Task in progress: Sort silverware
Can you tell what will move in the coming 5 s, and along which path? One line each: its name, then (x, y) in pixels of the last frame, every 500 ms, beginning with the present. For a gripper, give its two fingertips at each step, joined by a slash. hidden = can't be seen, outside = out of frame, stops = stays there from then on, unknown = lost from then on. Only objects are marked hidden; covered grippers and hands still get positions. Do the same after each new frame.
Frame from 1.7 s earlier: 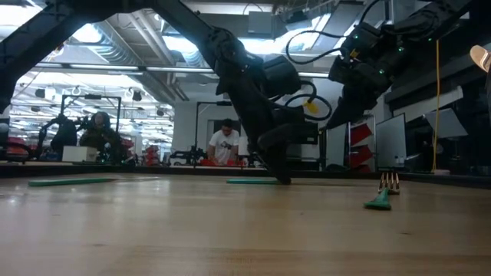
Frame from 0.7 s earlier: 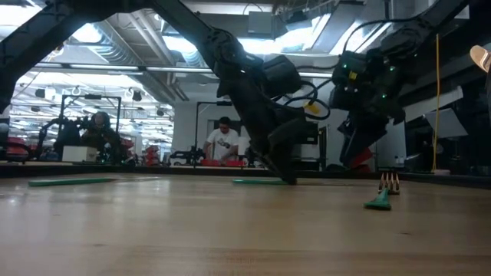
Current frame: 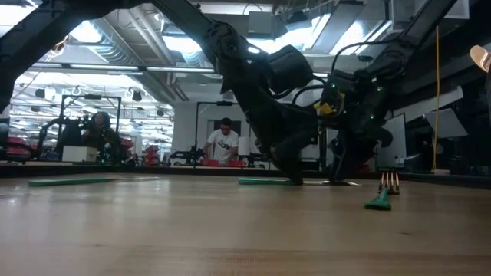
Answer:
green-handled copper knife: (299, 182) (300, 183) (302, 183) (303, 183) (307, 183) (309, 184) (312, 184) (316, 185) stops
robot's left gripper: (298, 188)/(299, 189) (299, 187)/(301, 188) (300, 186)/(301, 187) (300, 183)/(301, 185) (300, 183)/(301, 184) (303, 181)/(305, 183) (311, 182)/(312, 183) (309, 201)/(313, 203) stops
robot's right gripper: (337, 179)/(332, 180) (343, 182)/(336, 183) (342, 183)/(337, 185) (343, 184)/(341, 185) (344, 183)/(343, 185) (342, 173)/(340, 177) (342, 173)/(340, 177) (342, 173)/(340, 177) (341, 175)/(339, 178) (340, 176)/(338, 179) (335, 173)/(332, 176)

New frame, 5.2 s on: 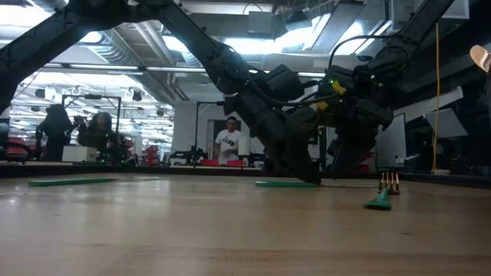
green-handled copper knife: (319, 186) (319, 186) (308, 185) (303, 185) (303, 185) (303, 185) (291, 184) (278, 184) (269, 183) stops
robot's left gripper: (309, 200)/(310, 200) (310, 200)/(310, 200) (305, 178)/(305, 178) (295, 183)/(295, 183) (297, 184)/(297, 184) (292, 185)/(292, 185) (285, 184)/(285, 184) (265, 175)/(265, 175) (265, 175)/(265, 177) (260, 185)/(260, 187) (259, 192)/(259, 192)
robot's right gripper: (334, 172)/(332, 175) (334, 172)/(332, 175) (339, 160)/(337, 163) (363, 159)/(362, 159) (353, 141)/(353, 139) (381, 149)/(380, 149) (376, 166)/(376, 166) (348, 163)/(348, 162) (339, 160)/(339, 160) (327, 153)/(326, 155) (325, 151)/(325, 153)

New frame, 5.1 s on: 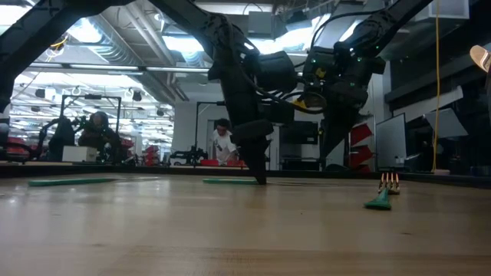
green-handled copper knife: (269, 183) (278, 183) (279, 182) (280, 182) (280, 182) (283, 183) (288, 183) (288, 184) (288, 184) (280, 184) (270, 184)
robot's left gripper: (259, 192)/(259, 192) (268, 188)/(268, 188) (273, 180)/(273, 180) (274, 181)/(275, 183) (274, 186)/(275, 189) (274, 190)/(274, 190) (276, 191)/(277, 191) (278, 189)/(280, 191) (280, 189)/(282, 190) (262, 193)/(262, 193) (253, 182)/(253, 182)
robot's right gripper: (325, 151)/(325, 153) (331, 157)/(331, 158) (335, 153)/(334, 155) (334, 154)/(333, 156) (337, 154)/(336, 156) (337, 154)/(336, 156) (339, 157)/(338, 159) (355, 125)/(354, 128) (364, 122)/(361, 124) (367, 103)/(365, 105) (369, 84)/(367, 86)

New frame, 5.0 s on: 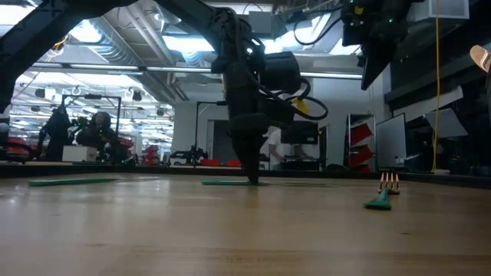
robot's left gripper: (253, 182)/(253, 182) (251, 167)/(252, 166) (238, 149)/(238, 147) (277, 144)/(279, 142) (266, 171)/(268, 173) (261, 185)/(263, 187) (263, 190)/(264, 191) (263, 190)/(265, 190) (266, 187)/(266, 188) stops
robot's right gripper: (369, 84)/(367, 86) (368, 80)/(366, 83) (394, 91)/(391, 93) (355, 96)/(353, 100) (335, 115)/(331, 121) (321, 127)/(316, 132) (322, 128)/(317, 134) (324, 141)/(318, 146) (315, 162)/(311, 164) (317, 170)/(313, 173) (322, 182)/(317, 185)

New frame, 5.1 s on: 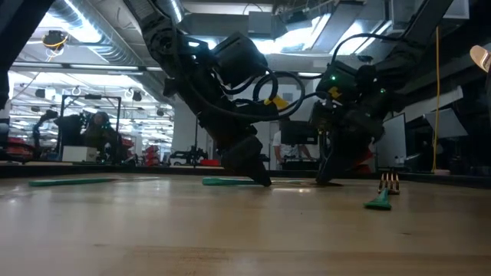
green-handled copper knife: (272, 183) (275, 183) (277, 183) (277, 183) (278, 183) (278, 182) (280, 179) (284, 155) (291, 138) (306, 120) (319, 89)
robot's left gripper: (266, 185)/(266, 187) (267, 185)/(268, 187) (268, 185)/(269, 187) (268, 185)/(269, 187) (268, 185)/(269, 187) (268, 184)/(269, 186) (273, 156)/(274, 157) (244, 137)/(244, 138) (250, 138)/(251, 139) (260, 127)/(260, 127) (259, 129)/(259, 129)
robot's right gripper: (322, 181)/(318, 186) (325, 178)/(322, 186) (326, 176)/(324, 185) (324, 176)/(322, 187) (324, 186)/(323, 190) (324, 188)/(324, 188) (321, 178)/(321, 178) (329, 145)/(329, 145) (324, 111)/(324, 111) (347, 117)/(347, 117) (357, 59)/(357, 59)

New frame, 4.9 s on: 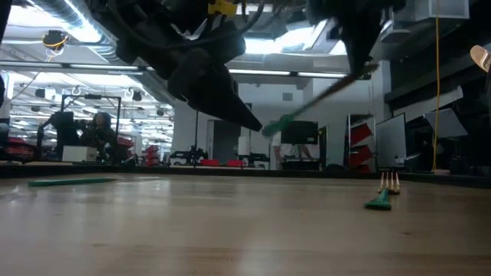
green-handled copper knife: (320, 98) (314, 54) (312, 52) (308, 50) (303, 48) (302, 48) (297, 52) (292, 57) (286, 51) (281, 28) (276, 6)
robot's left gripper: (259, 129)/(259, 129) (293, 65)/(293, 63) (314, 5)/(315, 3) (333, 19)/(340, 15) (327, 42)/(334, 38) (329, 46)/(330, 46) (329, 47)/(329, 47) (321, 56)/(321, 56) (311, 38)/(311, 38) outside outside
robot's right gripper: (361, 72)/(361, 72) (362, 32)/(362, 32) (361, 31)/(361, 31) (356, 29)/(356, 29) (352, 28)/(352, 28) (349, 27)/(349, 27) (347, 25)/(345, 27) (356, 7)/(355, 8) (368, 20)/(369, 19) (316, 18)/(315, 18) (290, 16)/(289, 15)

